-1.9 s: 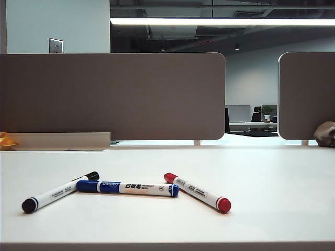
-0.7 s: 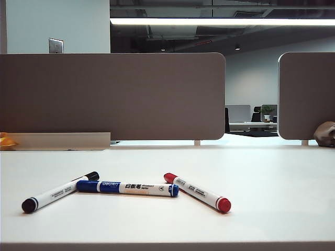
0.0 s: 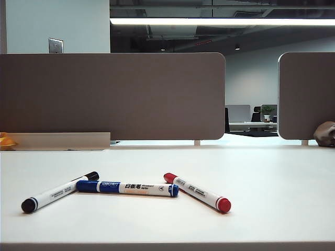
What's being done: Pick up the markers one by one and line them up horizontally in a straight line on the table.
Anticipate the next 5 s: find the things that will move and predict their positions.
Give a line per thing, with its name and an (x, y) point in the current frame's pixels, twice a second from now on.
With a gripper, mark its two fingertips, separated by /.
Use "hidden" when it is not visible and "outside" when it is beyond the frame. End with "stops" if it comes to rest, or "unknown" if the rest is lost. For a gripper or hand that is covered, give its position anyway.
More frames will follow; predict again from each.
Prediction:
red-capped marker: (197, 193) (197, 193) (197, 193) (200, 192) (210, 189) (216, 187) (197, 193) (213, 189) (233, 185) (254, 182) (271, 179)
robot's left gripper: outside (22, 16)/(24, 15) (52, 100)/(57, 99) (51, 113)/(56, 112) (41, 114)/(45, 115) (40, 116)/(42, 116) (41, 115)/(42, 115) (41, 116)/(42, 116) (41, 116)/(42, 116) (41, 116)/(42, 116) (43, 115)/(45, 115)
robot's right gripper: outside (252, 5)/(253, 6) (185, 119)/(188, 121) (189, 155)/(194, 156) (180, 187)/(186, 188) (184, 194)/(192, 193) (179, 157)/(188, 156) (185, 179)/(194, 176) (197, 187)/(206, 183) (195, 161)/(211, 151) (226, 155)/(243, 145)

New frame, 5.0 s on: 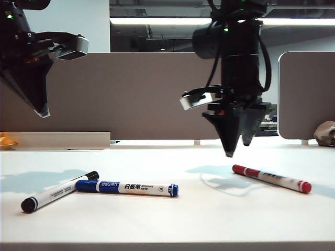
red-capped marker: (272, 179) (266, 179) (263, 180) (261, 181) (259, 181) (249, 187) (244, 190) (241, 189) (241, 188) (240, 189) (247, 194)
robot's right gripper: (226, 155)/(243, 145) (242, 163)/(260, 157) (236, 167)/(256, 164) (249, 181)/(264, 180) (253, 181)/(260, 180) (254, 192)/(260, 191) (250, 197)/(253, 195) (252, 197)/(252, 194) (257, 193)/(254, 189) (258, 195)/(255, 191) (265, 204)/(260, 200)

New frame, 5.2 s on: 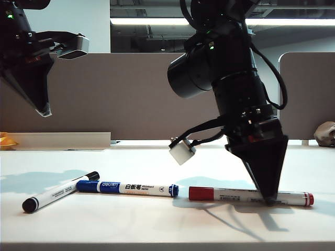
red-capped marker: (251, 196) (250, 196) (246, 193) (245, 191) (242, 191) (239, 192) (238, 194) (236, 195) (234, 195) stops
robot's right gripper: (273, 208)/(268, 204) (271, 209)/(265, 204) (229, 200)/(227, 195) (227, 199)/(225, 195) (219, 200)/(219, 197) (217, 200)/(217, 197) (219, 202)/(219, 199) (213, 203)/(213, 200) (213, 207)/(213, 199) (211, 207)/(212, 198) (193, 178)/(195, 172)

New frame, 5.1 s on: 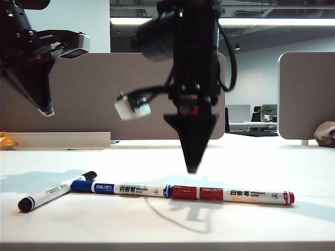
robot's left gripper: (48, 114)/(49, 114) (45, 115)/(47, 115) (44, 117)/(46, 117) (34, 149)/(37, 148) (60, 155)/(70, 153) (57, 174)/(67, 175) (53, 174)/(67, 175) (51, 178)/(66, 177) (52, 179)/(68, 179) (51, 190)/(67, 190) (47, 196)/(62, 197)
robot's right gripper: (190, 173)/(193, 167) (182, 125)/(187, 122) (185, 32)/(186, 33) outside outside outside outside outside stops

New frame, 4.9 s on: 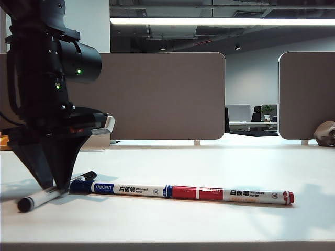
black-capped marker: (58, 191) (49, 190) (41, 189) (22, 187) (3, 187) (4, 184) (26, 180) (24, 180) (16, 183) (7, 186) (5, 188)
robot's left gripper: (49, 195)/(65, 196) (47, 196)/(59, 198) (41, 199)/(50, 200) (13, 198)/(21, 199) outside outside (30, 186)/(28, 191) (27, 187)/(23, 192) (21, 191)/(13, 195) (13, 195)/(3, 199) (13, 198)/(3, 201)

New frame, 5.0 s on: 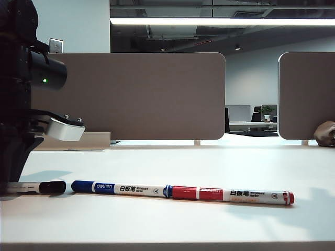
black-capped marker: (5, 188) (5, 188) (11, 188) (17, 187) stops
robot's left gripper: (13, 198)/(3, 201) (16, 198)/(6, 201) (22, 196)/(13, 200) (31, 193)/(17, 200) (31, 193)/(11, 202) (34, 190)/(10, 201) (35, 186)/(12, 198) (35, 173)/(12, 184) (27, 126)/(5, 135) outside outside

